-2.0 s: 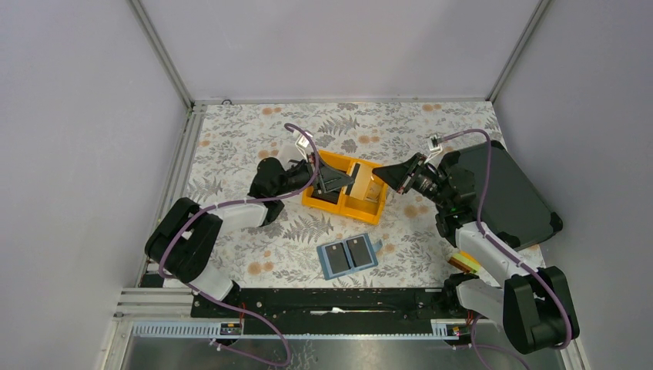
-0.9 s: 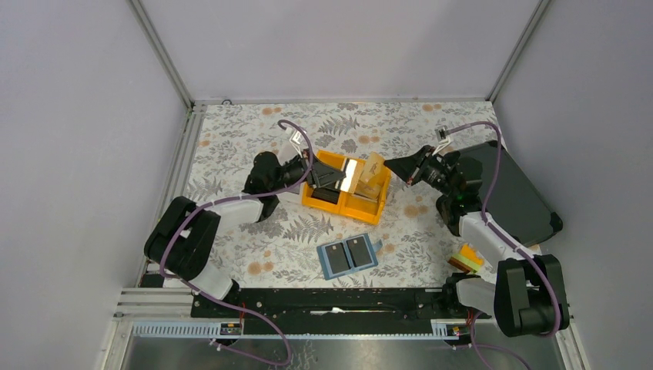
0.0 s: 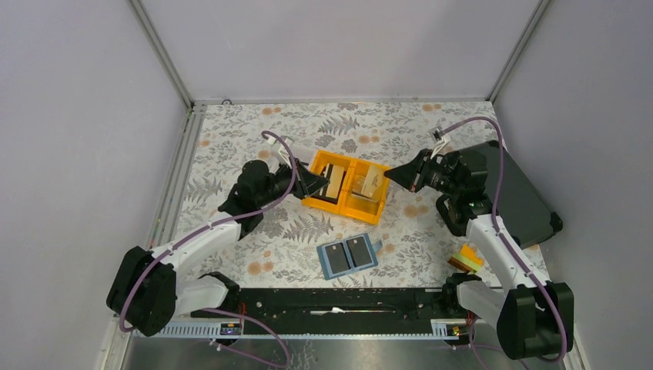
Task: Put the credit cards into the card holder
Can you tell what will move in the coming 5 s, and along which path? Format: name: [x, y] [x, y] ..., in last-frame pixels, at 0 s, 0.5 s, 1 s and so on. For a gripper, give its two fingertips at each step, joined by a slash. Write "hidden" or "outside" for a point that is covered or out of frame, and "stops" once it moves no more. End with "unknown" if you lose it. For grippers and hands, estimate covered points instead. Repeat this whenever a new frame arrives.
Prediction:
gold credit card: [373, 181] [386, 181] [392, 184] [392, 185] [392, 185] [391, 186] [382, 195] [363, 217] [343, 228] [321, 234] [305, 246]
gold credit card with black stripe: [333, 182] [355, 187] [367, 190] [368, 190] [362, 190] [359, 191] stops
robot's left gripper: [328, 179]/[328, 179] [350, 187]/[350, 187] [361, 182]/[362, 182] [356, 182]/[357, 182] [352, 184]/[361, 186] [346, 168]/[364, 171] [324, 201]/[343, 203] [340, 214]/[353, 223] [349, 225]/[349, 226] [312, 229]/[313, 229] [303, 243]/[303, 243]
robot's right gripper: [385, 172]/[385, 172] [399, 173]/[399, 173] [402, 176]/[402, 176] [402, 177]/[402, 177] [402, 177]/[402, 177] [402, 177]/[402, 177] [392, 185]/[392, 185] [370, 208]/[370, 208] [358, 211]/[359, 207] [360, 228]/[370, 224] [344, 261]/[359, 255]

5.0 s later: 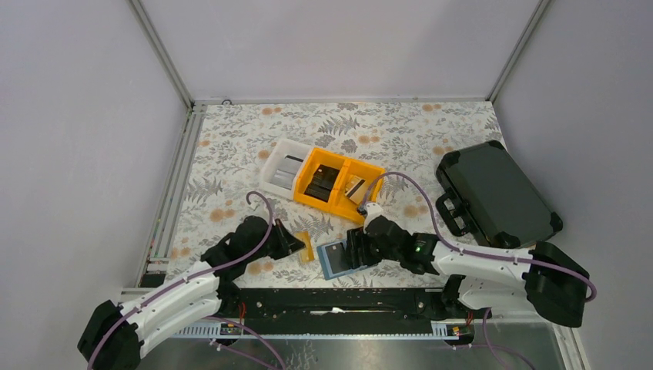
robot's right gripper: [343, 258]/[358, 253] [329, 258]/[349, 248] [329, 264]/[346, 253] [336, 261]/[349, 253] [344, 250]/[365, 242] [359, 248]/[373, 245] [359, 248]/[373, 246] [347, 253]/[358, 250] [349, 252]/[361, 251] [349, 254]/[359, 253] [344, 252]/[352, 251]

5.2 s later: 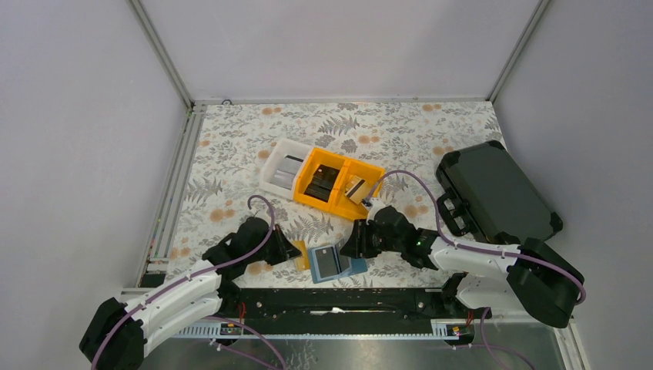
gold credit card: [301, 254] [301, 254] [298, 241] [317, 246] [328, 254] [330, 256] stops
robot's left gripper: [299, 253]/[300, 253] [300, 252]/[300, 252] [297, 238]/[297, 238] [321, 242]/[322, 242] [329, 251]/[330, 251] [328, 252]/[329, 252] [327, 254]/[327, 253] [326, 254]/[327, 254] [326, 256]/[326, 255] [329, 256]/[329, 256] [332, 256]/[332, 256]
robot's right gripper: [340, 252]/[347, 251] [329, 257]/[336, 255] [344, 249]/[354, 247] [355, 243]/[366, 240] [351, 253]/[361, 249] [355, 257]/[363, 255] [358, 257]/[358, 257] stops

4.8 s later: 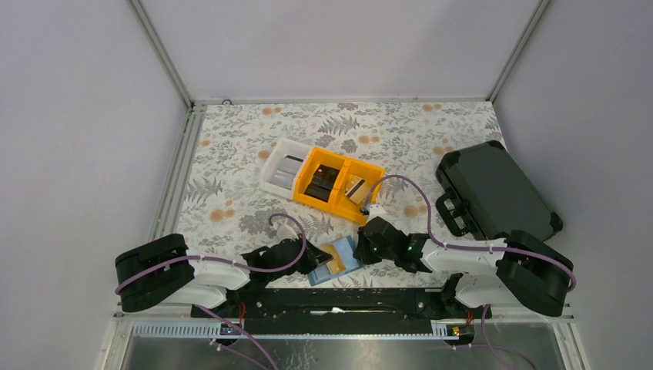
gold credit card: [332, 259] [333, 260] [336, 261] [336, 263] [336, 264] [339, 262] [340, 262] [343, 260] [347, 258] stops
robot's left gripper: [331, 256]/[331, 256] [332, 257]/[333, 257] [335, 259]/[336, 258] [332, 261]/[340, 255] [328, 267]/[339, 260] [334, 267]/[342, 263] [328, 268]/[340, 263] [332, 267]/[344, 263] [337, 261]/[347, 259] [334, 251]/[352, 246] [304, 226]/[325, 217]
robot's right gripper: [354, 255]/[354, 255] [355, 255]/[355, 255] [355, 255]/[355, 255] [356, 255]/[356, 255] [356, 255]/[356, 255] [356, 255]/[356, 255] [357, 255]/[357, 255] [357, 255]/[357, 255] [358, 255]/[358, 255] [360, 249]/[375, 245] [351, 205]/[375, 194]

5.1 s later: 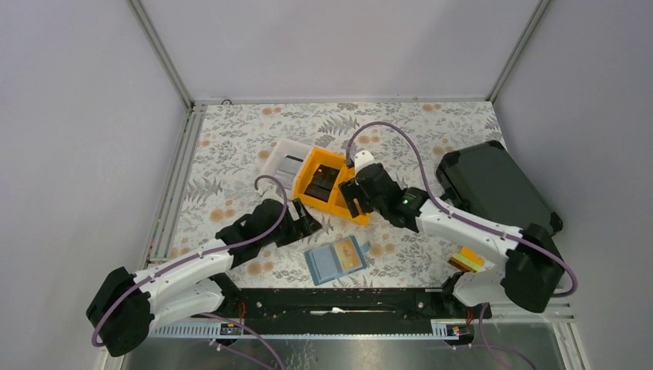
gold credit card with black stripe: hidden hidden hidden hidden hidden hidden [353, 190] [340, 212] [339, 246] [333, 246] [324, 233]
robot's left gripper: [299, 234]/[320, 225] [295, 247]/[315, 238] [298, 245]/[317, 236] [300, 244]/[318, 235] [299, 244]/[318, 235] [300, 244]/[318, 234] [298, 231]/[317, 225] [306, 213]/[323, 220] [332, 244]/[336, 250] [334, 251]/[334, 252] [329, 233]/[329, 233]
robot's right gripper: [351, 202]/[372, 189] [348, 199]/[365, 185] [347, 202]/[362, 187] [351, 195]/[358, 186] [358, 192]/[361, 188] [360, 181]/[360, 181] [358, 167]/[358, 167] [343, 202]/[343, 202] [338, 235]/[338, 235] [335, 231]/[340, 220] [331, 227]/[332, 223]

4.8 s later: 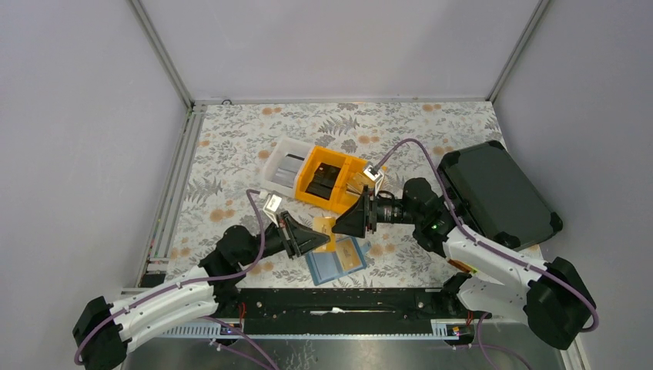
gold credit card: [347, 254] [347, 254] [347, 254] [347, 254] [347, 254] [347, 254] [347, 255] [348, 255] [353, 254] [361, 253] [363, 252]
gold credit card with black stripe: [324, 234] [324, 232] [340, 236] [345, 254] [345, 253] [344, 255] [342, 259] [336, 260] [337, 260] [344, 258] [346, 258]
blue card holder: [336, 260] [336, 260] [336, 260] [336, 260] [336, 260] [336, 260] [336, 260] [337, 260] [341, 259] [348, 256] [350, 256]
robot's left gripper: [329, 236]/[329, 236] [330, 234]/[331, 234] [308, 245]/[323, 241] [302, 266]/[317, 260] [301, 266]/[315, 260] [301, 266]/[313, 261] [303, 265]/[313, 261] [307, 264]/[315, 260] [307, 263]/[315, 260] [301, 263]/[310, 260] [309, 259]/[317, 256]
robot's right gripper: [332, 228]/[335, 222] [328, 225]/[328, 225] [341, 228]/[341, 228] [347, 248]/[347, 248] [347, 246]/[347, 246] [346, 249]/[346, 249] [345, 252]/[345, 252] [338, 253]/[338, 253] [330, 253]/[335, 253] [339, 249]/[350, 246] [345, 247]/[356, 243]

